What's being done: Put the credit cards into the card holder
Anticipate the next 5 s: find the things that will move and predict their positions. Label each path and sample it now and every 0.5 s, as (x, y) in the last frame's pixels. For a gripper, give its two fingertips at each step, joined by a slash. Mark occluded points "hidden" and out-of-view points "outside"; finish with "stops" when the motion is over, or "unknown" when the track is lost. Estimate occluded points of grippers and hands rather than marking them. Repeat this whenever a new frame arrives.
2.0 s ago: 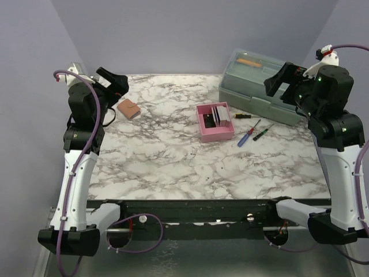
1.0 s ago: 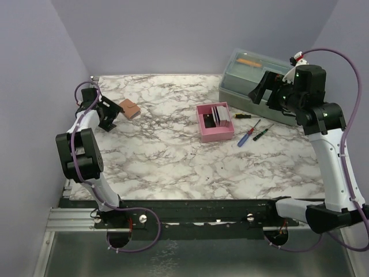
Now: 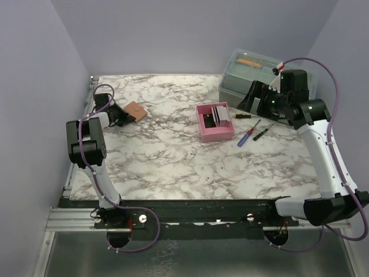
brown leather card holder: (135, 111) (160, 145) (165, 163) (165, 165) stops
robot's left gripper: (134, 119)/(134, 119) (165, 169)/(165, 169) (163, 172)/(163, 171) (162, 173)/(163, 173) (159, 167)/(162, 164) (159, 171)/(160, 170) stops
robot's right gripper: (239, 107)/(257, 113) (201, 155)/(217, 154) (172, 155)/(180, 153) (163, 161)/(172, 157) (166, 161)/(171, 159) (167, 162)/(177, 158) (165, 163)/(172, 160) (169, 163)/(171, 162) (181, 154)/(182, 154) (164, 164)/(169, 160) (165, 165)/(170, 161)

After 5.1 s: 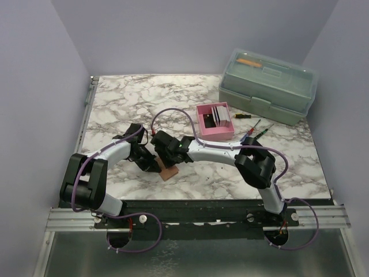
brown leather card holder: (167, 167) (167, 167) (173, 160) (170, 161) (169, 162) (169, 162) (170, 163) (178, 164) (187, 162) stops
robot's left gripper: (159, 171)/(160, 171) (159, 171)/(160, 170) (155, 163)/(166, 155) (157, 159)/(168, 149) (161, 163)/(174, 153) (160, 163)/(174, 154) (160, 165)/(170, 159) (160, 166)/(166, 162) (156, 172)/(166, 165) (162, 160)/(173, 149) (172, 151)/(184, 139)
robot's right gripper: (166, 164)/(170, 161) (174, 158)/(175, 158) (175, 150)/(176, 149) (176, 151)/(176, 150) (176, 150)/(176, 150) (176, 151)/(176, 150) (182, 152)/(182, 152) (191, 153)/(192, 153) (185, 147)/(193, 146) (178, 157)/(184, 158) (189, 157)/(198, 158)

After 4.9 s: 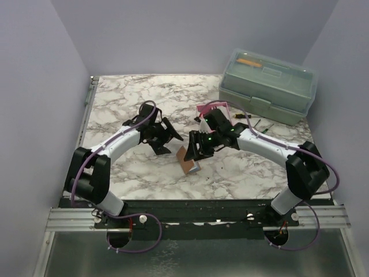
brown leather card holder: (189, 161) (187, 164) (185, 172) (181, 174) (182, 174) (184, 174) (188, 173) stops
robot's left gripper: (170, 151)/(182, 139) (179, 155)/(183, 152) (169, 167)/(169, 167) (164, 173)/(164, 173) (164, 173)/(164, 173) (166, 173)/(167, 172) (171, 171)/(171, 170) (171, 170)/(171, 170) (173, 169)/(173, 169) (174, 169)/(174, 169) (167, 171)/(177, 166)
robot's right gripper: (185, 159)/(194, 159) (196, 157)/(202, 159) (188, 159)/(193, 161) (187, 162)/(194, 165) (189, 164)/(198, 167) (197, 164)/(205, 167) (203, 171)/(210, 175) (202, 162)/(208, 166) (202, 160)/(209, 162) (209, 167)/(210, 167) (205, 159)/(205, 159)

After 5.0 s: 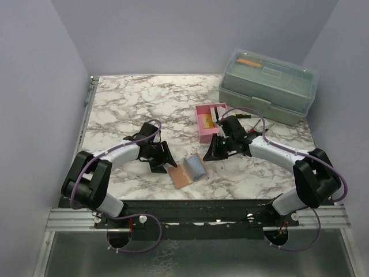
robot's left gripper: (167, 171)/(176, 166) (170, 164)/(182, 157) (177, 166)/(189, 159) (180, 166)/(190, 160) (179, 165)/(190, 159) (180, 165)/(187, 162) (173, 170)/(181, 167) (179, 159)/(188, 155) (181, 161)/(188, 157) stops

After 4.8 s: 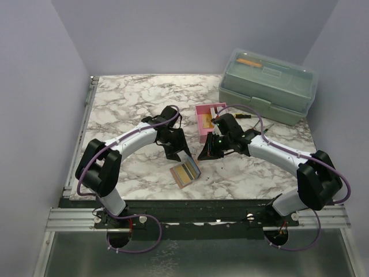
robot's left gripper: (181, 160)/(190, 155) (181, 161)/(189, 157) (179, 166)/(186, 163) (181, 165)/(187, 162) (183, 163)/(187, 161) (183, 163)/(187, 161) (184, 163)/(187, 161) (180, 163)/(189, 159) (179, 164)/(187, 161) (170, 177)/(176, 175) (169, 174)/(177, 172)
robot's right gripper: (199, 158)/(199, 158) (200, 158)/(200, 158) (197, 160)/(200, 160) (190, 164)/(202, 163) (186, 167)/(198, 166) (187, 168)/(198, 167) (188, 169)/(197, 168) (191, 168)/(194, 168) (191, 168)/(195, 168) (197, 168)/(203, 167) (187, 158)/(197, 156)

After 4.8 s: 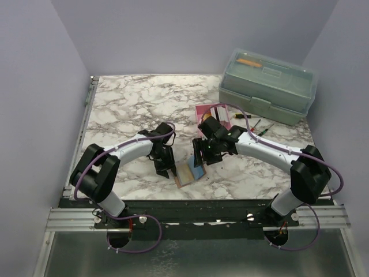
robot's left gripper: (169, 177)/(176, 175) (177, 167)/(183, 164) (178, 178)/(183, 176) (178, 168)/(188, 164) (180, 160)/(191, 156) (177, 160)/(189, 158) stops
robot's right gripper: (195, 165)/(206, 164) (186, 162)/(188, 162) (200, 176)/(201, 176) (197, 128)/(203, 128) (209, 114)/(214, 114) (211, 111)/(220, 109) (217, 114)/(224, 112) (215, 113)/(222, 112) (204, 113)/(214, 112) (203, 119)/(214, 118) (202, 121)/(211, 121)

